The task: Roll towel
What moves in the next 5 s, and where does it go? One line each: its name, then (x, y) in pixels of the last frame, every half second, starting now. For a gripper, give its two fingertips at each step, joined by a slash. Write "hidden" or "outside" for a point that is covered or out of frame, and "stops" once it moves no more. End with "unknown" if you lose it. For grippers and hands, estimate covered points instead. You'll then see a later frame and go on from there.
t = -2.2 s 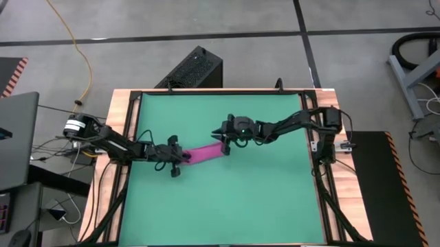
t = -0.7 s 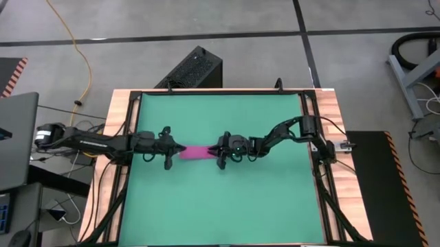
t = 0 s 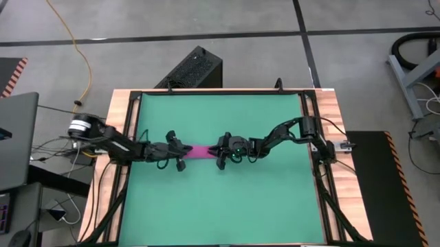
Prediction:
robot's left gripper: (193, 147)/(193, 147) (192, 150)/(192, 150) (190, 155)/(190, 155) (190, 155)/(190, 155) (192, 155)/(192, 155) (194, 151)/(194, 153) (192, 145)/(193, 150) (180, 131)/(181, 136) (152, 116)/(154, 120) (164, 124)/(166, 129) (168, 129)/(170, 133)
robot's right gripper: (212, 157)/(213, 153) (213, 158)/(214, 154) (216, 159)/(217, 155) (216, 159)/(217, 156) (213, 157)/(214, 153) (213, 155)/(214, 151) (210, 149)/(211, 145) (223, 136)/(224, 131) (256, 130)/(256, 125) (279, 129)/(280, 125) (275, 133)/(276, 129)

